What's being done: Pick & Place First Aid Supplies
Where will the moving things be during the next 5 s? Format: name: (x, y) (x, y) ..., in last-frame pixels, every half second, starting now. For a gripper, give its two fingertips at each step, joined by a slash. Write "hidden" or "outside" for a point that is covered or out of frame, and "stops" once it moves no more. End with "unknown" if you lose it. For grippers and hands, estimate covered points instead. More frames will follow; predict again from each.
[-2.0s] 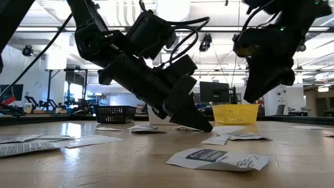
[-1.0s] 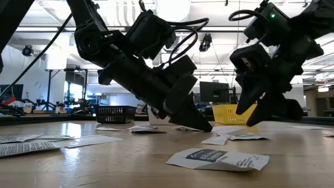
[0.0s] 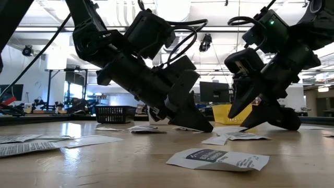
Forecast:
plain white packet: (227, 129) (227, 128) (226, 125) (223, 125) (220, 124) (220, 123) (216, 123) (211, 112) (193, 76) (173, 51) (169, 54)
robot's left gripper: (203, 140)/(203, 140) (204, 138)/(204, 138) (204, 138)/(204, 138) (206, 135)/(206, 135) (203, 128)/(204, 128) (202, 124)/(207, 123) (186, 102)/(188, 100) (152, 87)/(151, 83) (125, 74)/(122, 68) (119, 60)/(117, 55) (118, 59)/(117, 54)
robot's right gripper: (231, 126)/(241, 137) (231, 125)/(238, 134) (232, 122)/(235, 126) (232, 124)/(232, 124) (232, 124)/(232, 124) (231, 124)/(232, 124) (231, 124)/(231, 124) (225, 111)/(225, 112) (207, 76)/(207, 76) (184, 51)/(184, 51) (177, 52)/(177, 52)

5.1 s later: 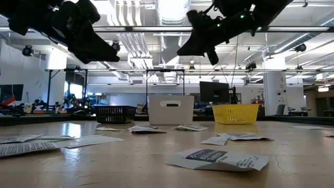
plain white packet: (170, 55) (169, 78) (167, 92) (169, 100) hidden hidden hidden hidden hidden hidden hidden
robot's left gripper: (118, 59)/(117, 54) (118, 61)/(116, 57) (117, 63)/(116, 58) (116, 64)/(115, 59) (116, 65)/(115, 60) (111, 72)/(109, 67) (103, 71)/(99, 62) (110, 76)/(105, 68) (149, 79)/(148, 78) (178, 86)/(179, 84) (186, 110)/(189, 111)
robot's right gripper: (177, 55)/(177, 55) (175, 81)/(175, 81) (173, 92)/(173, 92) (175, 96)/(176, 96) (172, 86)/(175, 89) (178, 70)/(180, 73) (187, 66)/(189, 68) (201, 76)/(204, 78) (230, 98)/(232, 99) (236, 91)/(238, 93) (227, 91)/(228, 94)

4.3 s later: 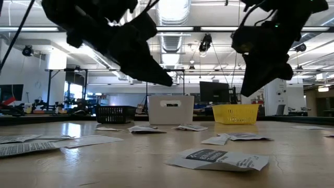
robot's left gripper: (170, 84)/(170, 81) (182, 106)/(185, 105) (187, 112)/(189, 112) (185, 115)/(185, 115) (184, 115)/(184, 115) (183, 126)/(183, 126) stops
robot's right gripper: (243, 95)/(245, 96) (227, 87)/(228, 90) (224, 93)/(226, 95) (223, 104)/(225, 106) (210, 103)/(211, 105) (204, 103)/(206, 105) (201, 105)/(205, 109) (199, 102)/(205, 109) (204, 106)/(210, 111) (200, 122)/(207, 127) (199, 127)/(206, 132)

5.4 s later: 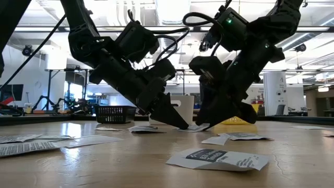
white packet with printed text: (193, 127) (193, 128) (192, 125) (192, 119) (192, 105) (183, 82) (171, 59) (165, 50) stops
robot's left gripper: (184, 128)/(184, 128) (184, 127)/(184, 127) (185, 116)/(185, 116) (171, 107)/(173, 106) (162, 73)/(162, 67) (160, 55)/(158, 42) (159, 55)/(157, 41) (160, 44)/(156, 29) (162, 44)/(159, 34) (163, 44)/(162, 42) (162, 44)/(162, 44)
robot's right gripper: (198, 127)/(202, 130) (200, 129)/(200, 129) (200, 128)/(200, 128) (201, 121)/(201, 121) (201, 104)/(201, 104) (194, 83)/(194, 83) (179, 57)/(179, 57) (175, 52)/(175, 52) (172, 48)/(172, 48) (172, 49)/(173, 49) (174, 53)/(174, 53)

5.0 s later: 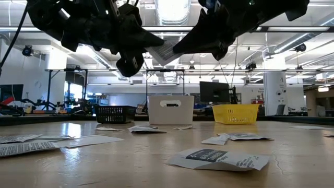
white packet with printed text: (165, 50) (159, 67) (144, 79) (125, 78) (120, 90) (119, 100) (122, 103) (127, 105) stops
robot's left gripper: (162, 44)/(162, 44) (158, 60)/(158, 60) (144, 77)/(144, 77) (122, 71)/(122, 71) (118, 83)/(118, 83) (121, 95)/(121, 95) (118, 95)/(120, 95) (122, 90)/(127, 89) (126, 91)/(130, 89) (122, 94)/(126, 93) (126, 93)/(129, 92)
robot's right gripper: (174, 53)/(174, 53) (177, 50)/(179, 55) (192, 55)/(193, 60) (192, 59)/(193, 63) stops

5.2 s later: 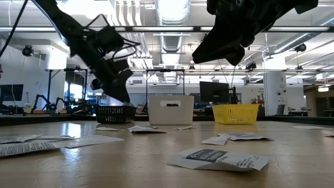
white packet with printed text: (127, 108) (126, 108) (123, 113) (122, 115) (122, 115) (122, 115) (122, 115) (122, 115) hidden hidden hidden
robot's left gripper: (125, 100)/(128, 100) (119, 94)/(123, 95) (115, 91)/(119, 92) (124, 72)/(127, 72) (123, 65)/(123, 64) (131, 76)/(131, 74) (138, 95)/(138, 94) (140, 105)/(140, 105) (140, 119)/(139, 120) (133, 128)/(134, 128) (132, 125)/(133, 126)
robot's right gripper: (194, 59)/(194, 62) (194, 59)/(194, 62) (194, 59)/(195, 62) (198, 56)/(198, 59) (209, 49)/(208, 52) (209, 48)/(209, 51) (186, 66)/(186, 69) (159, 67)/(161, 70) (159, 88)/(160, 89) (161, 93)/(162, 94) (163, 96)/(164, 96)

